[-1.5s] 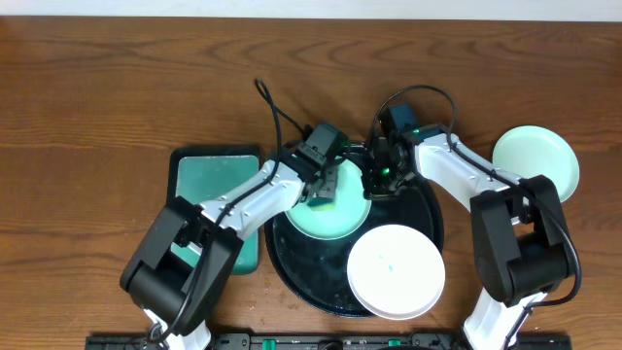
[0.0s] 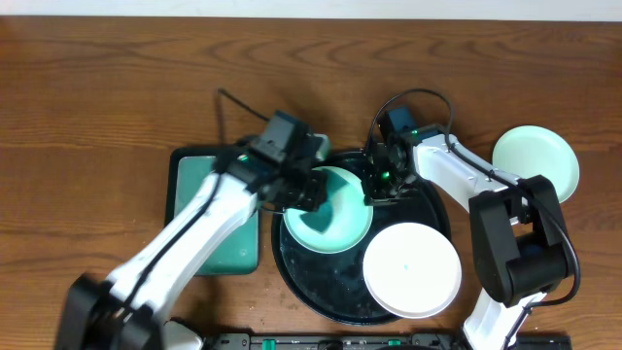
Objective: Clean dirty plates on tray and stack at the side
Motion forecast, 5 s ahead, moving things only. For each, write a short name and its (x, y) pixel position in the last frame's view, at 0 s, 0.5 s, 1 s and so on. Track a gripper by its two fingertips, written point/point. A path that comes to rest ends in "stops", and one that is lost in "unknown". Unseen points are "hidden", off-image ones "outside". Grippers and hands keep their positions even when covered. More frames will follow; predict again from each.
mint green plate: (328, 210) (328, 210) (328, 210) (328, 210) (331, 206) (349, 194) (366, 182) (378, 174) (382, 171) (373, 171) (371, 158)
green and yellow sponge: (322, 202) (256, 208) (216, 212) stops
robot's left gripper: (323, 196)/(325, 197) (217, 190)/(220, 190) (204, 205)/(216, 203) (174, 204)/(214, 196) (167, 203)/(210, 191) (173, 203)/(216, 192) stops
robot's right gripper: (367, 202)/(367, 202) (367, 202)/(367, 202) (367, 202)/(367, 202) (366, 201)/(366, 201) (367, 182)/(367, 182) (394, 156)/(394, 156) (395, 152)/(395, 152) (379, 153)/(379, 153) (377, 155)/(377, 155) (369, 154)/(369, 154) (365, 159)/(365, 159)

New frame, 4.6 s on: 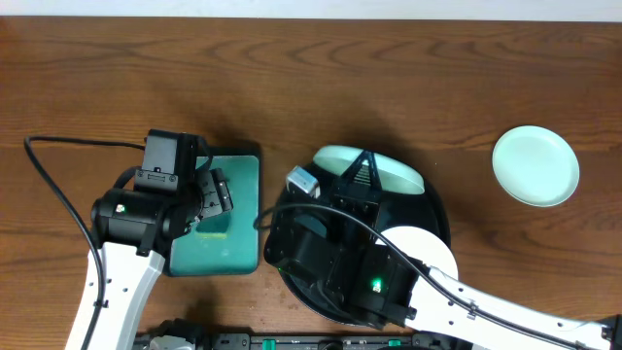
mint green plate: (369, 171) (371, 155) (392, 145) (485, 159) (537, 164) (531, 158) stops
robot's right gripper: (369, 154)/(369, 154) (371, 160)/(371, 160) (457, 130)/(457, 130) (561, 182)/(561, 182) (554, 193)/(557, 202) (537, 158)/(549, 171) (446, 211)/(492, 239) (449, 229)/(486, 255) (432, 280)/(455, 301) (435, 289)/(445, 298) (442, 293)/(442, 293)

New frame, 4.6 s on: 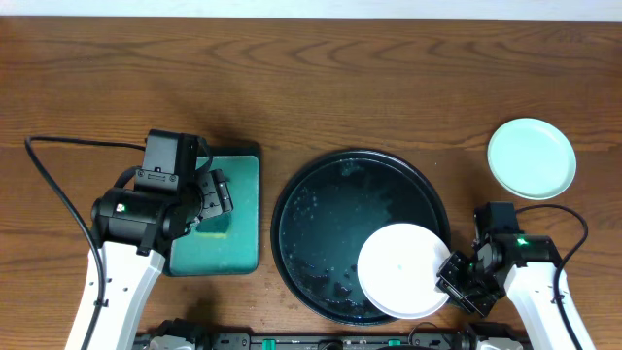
white plate: (405, 270) (405, 265) (397, 234) (381, 215) (356, 214) (352, 215) (353, 219) stops
green and yellow sponge: (214, 208) (214, 208) (214, 208) (212, 209) (207, 211) (206, 211) (207, 209) (210, 180) (174, 139) (170, 138) (223, 164)
round black tray: (361, 236) (361, 236) (361, 236) (355, 236) (341, 235) stops
robot's left gripper: (173, 201)/(216, 189) (173, 201)/(216, 189) (173, 201)/(216, 189) (183, 199)/(215, 191) (197, 199)/(223, 193) (184, 211)/(208, 204) (203, 206)/(205, 205) (203, 178)/(206, 177) (168, 168)/(171, 167) (164, 168)/(167, 167) (217, 179)/(219, 179)
robot's right gripper: (437, 289)/(447, 298) (442, 292)/(442, 292) (439, 250)/(439, 250) (410, 235)/(410, 235) (388, 231)/(388, 231) (389, 232)/(389, 232) (392, 237)/(392, 237) (393, 238)/(393, 238) (392, 238)/(392, 238) (392, 238)/(392, 238) (398, 237)/(398, 237)

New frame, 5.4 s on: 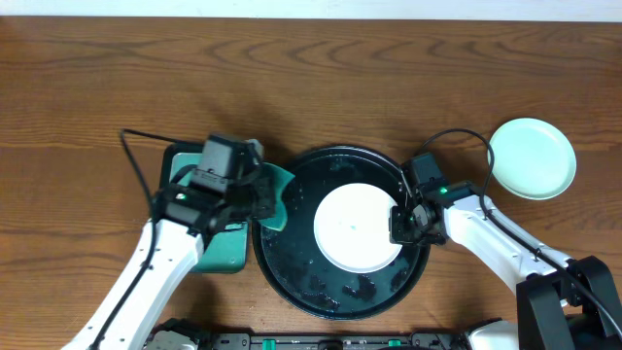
green and yellow sponge: (274, 196) (318, 210) (358, 224) (364, 217) (339, 210) (346, 220) (363, 213) (344, 201) (271, 187) (209, 180) (211, 190)
robot's left gripper: (269, 197)/(271, 197) (327, 215)/(330, 215) (359, 221)/(361, 221) (379, 224)/(381, 224) (328, 207)/(330, 207) (336, 220)/(338, 221) (380, 220)/(382, 221) (342, 206)/(344, 206) (267, 181)/(269, 181) (200, 171)/(202, 170) (200, 198)/(218, 194)

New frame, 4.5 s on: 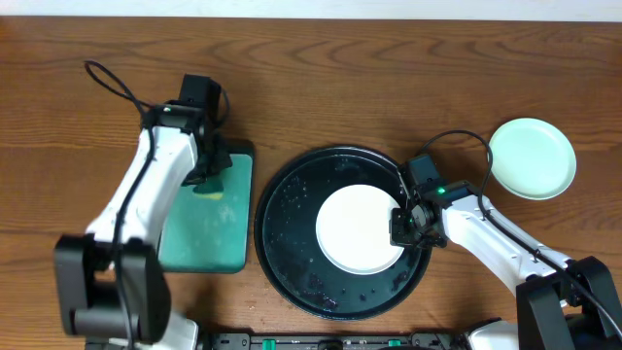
white plate: (361, 229) (361, 229) (359, 229) (350, 227) (347, 192) (345, 157) (356, 160) (368, 163) (380, 164) (380, 161) (369, 161)
green and yellow sponge: (209, 180) (211, 190) (212, 197) stops
robot's left gripper: (200, 171)/(202, 170) (200, 198)/(218, 194) (174, 174)/(212, 164) (153, 182)/(198, 169) (162, 182)/(206, 169) stops
robot's right gripper: (404, 238)/(404, 238) (404, 238)/(404, 238) (403, 237)/(403, 237) (393, 228)/(393, 228) (393, 212)/(393, 212) (395, 151)/(395, 151) (393, 155)/(393, 155) (391, 156)/(391, 156) (389, 154)/(389, 154) (388, 150)/(388, 150) (379, 142)/(379, 142)

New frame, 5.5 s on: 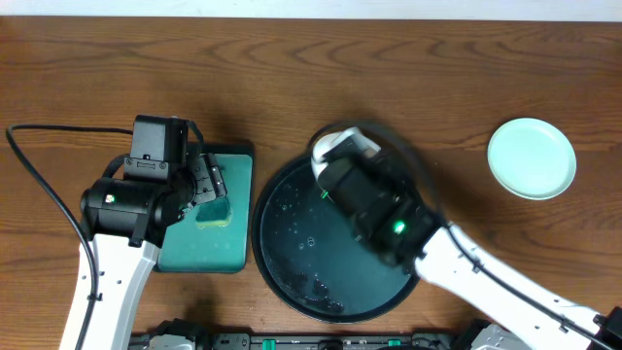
white plate: (358, 160) (421, 131) (527, 146) (542, 160) (535, 160) stops
robot's left gripper: (165, 185)/(209, 173) (165, 184)/(209, 172) (166, 182)/(209, 170) (166, 182)/(209, 169) (166, 182)/(209, 170) (147, 176)/(194, 165) (89, 252)/(145, 238) (82, 278)/(139, 263) (82, 278)/(139, 263) (82, 278)/(139, 263) (73, 227)/(130, 213)
robot's right gripper: (383, 152)/(383, 152) (450, 140)/(450, 140) (569, 179)/(569, 179) (563, 201)/(563, 201) (541, 169)/(556, 201) (499, 116)/(542, 132) (505, 104)/(563, 113) (494, 133)/(550, 142) (492, 140)/(547, 149) stops

